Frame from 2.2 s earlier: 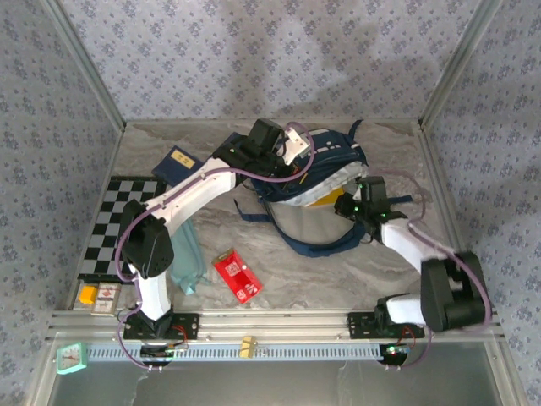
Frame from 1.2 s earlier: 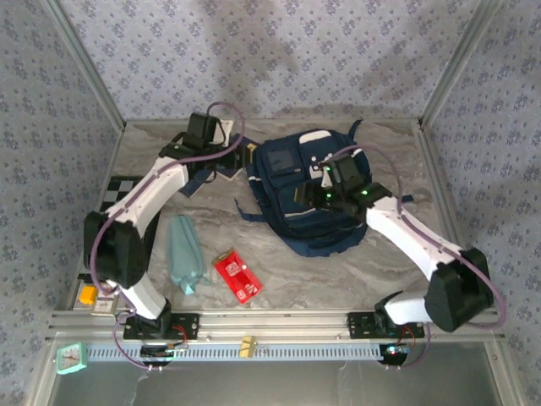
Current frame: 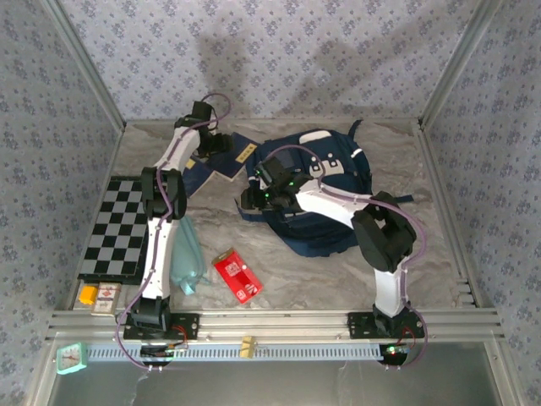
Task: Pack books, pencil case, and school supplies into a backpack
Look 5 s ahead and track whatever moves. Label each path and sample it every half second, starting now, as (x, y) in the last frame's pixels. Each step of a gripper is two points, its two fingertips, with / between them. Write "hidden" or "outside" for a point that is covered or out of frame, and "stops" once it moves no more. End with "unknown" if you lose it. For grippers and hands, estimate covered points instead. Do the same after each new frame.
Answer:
navy backpack: (310, 190) (321, 187) (329, 184) stops
navy book with yellow label: (232, 156) (238, 160) (240, 162) (240, 162) (239, 166) (234, 177) (232, 181) (233, 181) (232, 184) stops
robot's left gripper: (197, 153)/(215, 152) (204, 167)/(220, 166) (207, 179)/(221, 177) (208, 168)/(222, 165) (207, 172)/(219, 171) (201, 186)/(213, 186) (197, 191)/(209, 190) (197, 197)/(209, 194) stops
robot's right gripper: (256, 195)/(272, 197) (266, 191)/(281, 193) (276, 183)/(291, 186) (271, 172)/(284, 175) (266, 169)/(279, 172) (262, 170)/(275, 173) (257, 170)/(271, 173) (253, 178)/(266, 180) (249, 185)/(262, 188) (250, 182)/(260, 185) (249, 178)/(255, 180)

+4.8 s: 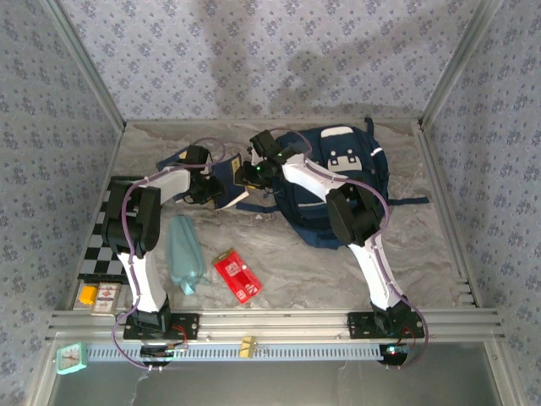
navy book with yellow label: (229, 181) (228, 180) (231, 167) (249, 153) (249, 151) (259, 149) (276, 147) (280, 148) (286, 152) (320, 164) (362, 184)
robot's left gripper: (197, 197)/(206, 195) (197, 197)/(205, 195) (197, 184)/(210, 179) (208, 173)/(222, 160) (224, 155)/(232, 144) (233, 150)/(234, 148) (255, 143)/(256, 141) (257, 145)/(258, 143) (257, 149)/(259, 148) (257, 172)/(272, 177) (284, 188)/(297, 207)
robot's right gripper: (247, 177)/(256, 180) (252, 180)/(253, 180) (255, 164)/(255, 164) (275, 156)/(275, 156) (276, 154)/(276, 154) (286, 157)/(288, 158) (293, 159)/(307, 172) (301, 148)/(308, 160) (307, 162)/(307, 162) (351, 176)/(352, 176) (394, 204)/(395, 204)

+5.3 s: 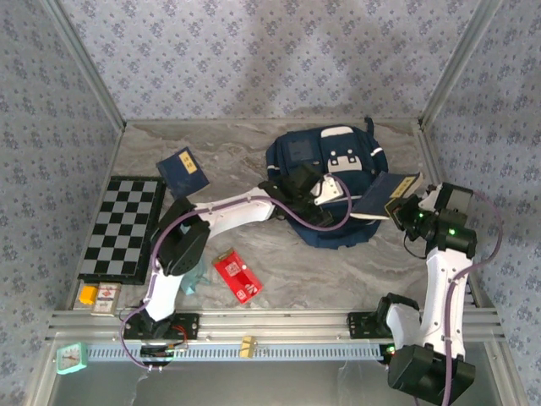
navy backpack: (329, 184) (328, 180) (323, 178) (307, 181) (301, 186) (302, 190) stops
navy book with yellow label: (386, 196) (385, 196) (385, 196) (373, 205) (338, 203) (309, 196) (309, 200) (309, 200) hidden hidden hidden
robot's left gripper: (303, 182)/(314, 206) (310, 186)/(317, 206) (307, 186)/(307, 186) (283, 165)/(283, 166) (281, 162)/(281, 162) (281, 161)/(282, 161) (281, 162)/(282, 162) (282, 162)/(282, 162) (282, 161)/(282, 161) (281, 165)/(281, 165) (238, 165)/(256, 171)
robot's right gripper: (402, 212)/(402, 213) (401, 213)/(401, 214) (402, 214)/(402, 215) (402, 219)/(403, 220) (352, 217)/(352, 218) (330, 202)/(334, 206) (339, 208)/(350, 216) (324, 224)/(324, 224) (327, 198)/(328, 198) (344, 196)/(354, 199) (334, 199)/(351, 205)

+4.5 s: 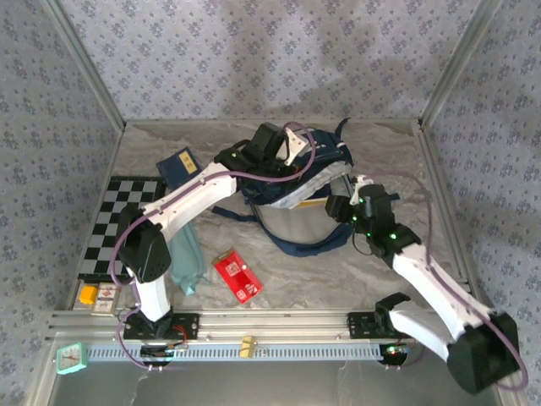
navy book with yellow label: (183, 174) (183, 174) (183, 174) (183, 174) (189, 178) (198, 185) (208, 192) stops
robot's left gripper: (281, 165)/(281, 165) (236, 165)/(254, 170) (177, 172)/(198, 174) (179, 166)/(196, 168) (178, 173)/(189, 175) (187, 181)/(187, 181) (209, 199)/(214, 199) (171, 189)/(182, 186) (169, 202)/(179, 199) (171, 207)/(179, 204) (171, 207)/(179, 204)
robot's right gripper: (344, 196)/(354, 199) (333, 199)/(350, 205) (284, 198)/(302, 200) (264, 190)/(283, 192) (261, 192)/(279, 194) (260, 192)/(278, 194) (262, 195)/(280, 197) (238, 193)/(253, 195) (226, 197)/(243, 199) (222, 195)/(238, 196) (223, 191)/(235, 192)

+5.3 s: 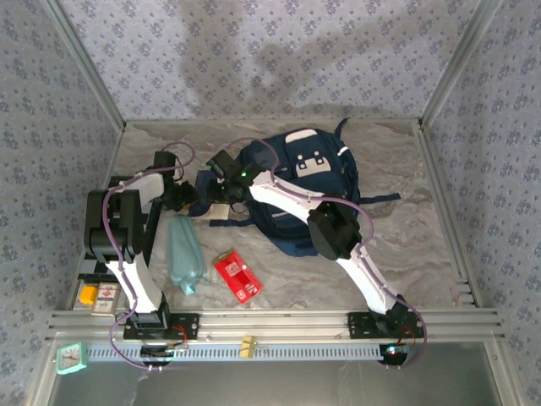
navy book with yellow label: (211, 194) (213, 191) (219, 184) (238, 175) (255, 168) (261, 169) (265, 177) (266, 190) (268, 199) (271, 201) (274, 191)
robot's left gripper: (171, 207)/(179, 204) (171, 207)/(179, 204) (153, 180)/(167, 172) (168, 170)/(186, 150) (206, 165)/(218, 143) (221, 167)/(228, 142) (234, 174)/(240, 151) (235, 192)/(239, 182) (239, 197)/(243, 193) (242, 202)/(247, 198) (245, 196)/(246, 195)
robot's right gripper: (222, 189)/(229, 190) (229, 190)/(229, 190) (224, 172)/(224, 172) (251, 146)/(251, 146) (260, 141)/(260, 141) (268, 136)/(269, 136) (279, 162)/(280, 162) (288, 194)/(289, 194) (293, 205)/(303, 211) (288, 206)/(302, 213) (295, 198)/(312, 208)

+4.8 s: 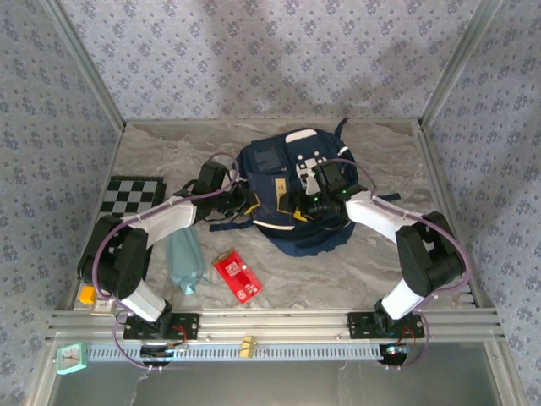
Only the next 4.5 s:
navy backpack: (297, 190) (297, 190) (297, 190) (297, 190) (297, 190) (297, 190) (297, 190) (295, 188) (292, 181) (284, 179)
navy book with yellow label: (272, 201) (276, 177) (289, 165) (290, 165) (300, 173) (327, 190) (359, 210) (357, 211) (350, 208) (314, 198)
robot's left gripper: (244, 200)/(245, 199) (248, 174)/(250, 173) (262, 157)/(263, 156) (262, 164)/(263, 163) (261, 171)/(267, 168) (252, 186)/(272, 197) (281, 190)/(295, 212) (290, 193)/(295, 202) (284, 178)/(284, 178) (269, 160)/(270, 160)
robot's right gripper: (289, 203)/(304, 211) (302, 181)/(320, 197) (299, 161)/(308, 181) (311, 162)/(315, 172) (317, 179)/(318, 180) (356, 202)/(357, 203) (380, 223)/(382, 224) (378, 227)/(380, 229) (373, 224)/(374, 226) (337, 215)/(338, 216)

